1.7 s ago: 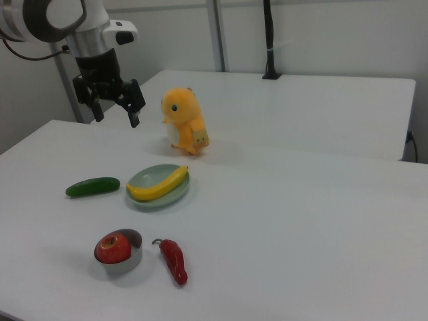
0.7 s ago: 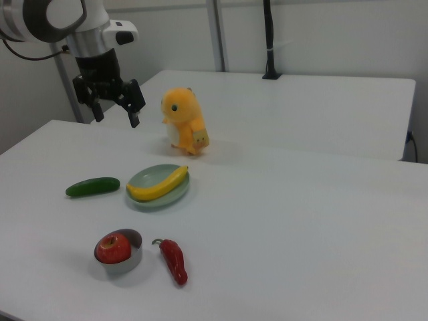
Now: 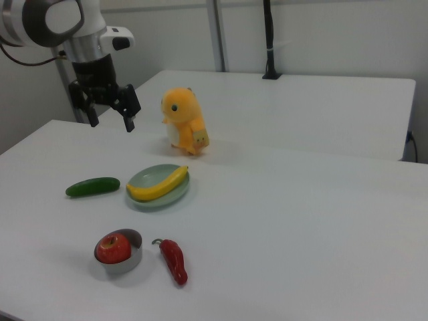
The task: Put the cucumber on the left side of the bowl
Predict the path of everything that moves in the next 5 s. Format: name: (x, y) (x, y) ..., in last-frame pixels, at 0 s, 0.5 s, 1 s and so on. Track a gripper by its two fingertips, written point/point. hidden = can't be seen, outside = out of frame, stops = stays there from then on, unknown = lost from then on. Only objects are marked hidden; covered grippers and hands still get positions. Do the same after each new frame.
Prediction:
gripper: (130, 130)/(98, 126) (119, 137)/(88, 132) (99, 146)/(77, 137) (84, 149)/(74, 134) (92, 157)/(89, 138) (88, 174)/(86, 155) (91, 188)/(90, 170) (92, 192)/(90, 174) (96, 194)/(93, 177) (97, 195)/(96, 185) (97, 189)/(94, 180)

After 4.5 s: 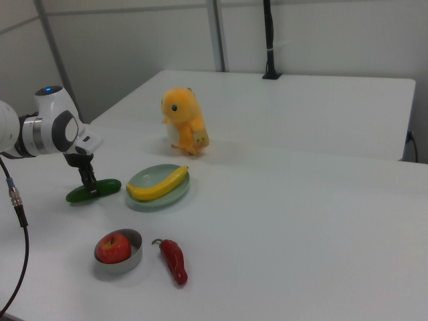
green cucumber: (94, 191) (87, 190) (80, 190) (73, 191) (72, 222) (78, 231) (84, 238) (90, 244) stops
gripper: (97, 195)/(96, 185) (97, 189)/(94, 179) (86, 180)/(80, 173) (82, 191)/(71, 188) (81, 221)/(67, 221) (96, 237)/(81, 238) (99, 236)/(85, 237) (105, 231)/(81, 233) (107, 207)/(83, 208) (101, 163)/(78, 161) (106, 128)/(84, 121)

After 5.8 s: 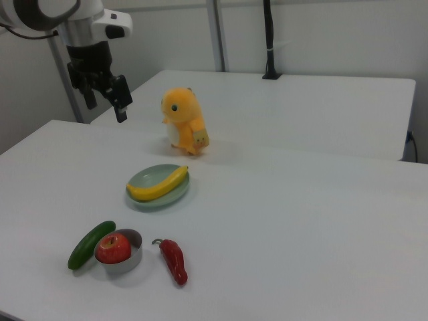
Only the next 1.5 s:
gripper: (123, 120)/(96, 109) (130, 126)/(97, 120) (127, 129)/(95, 125) unknown

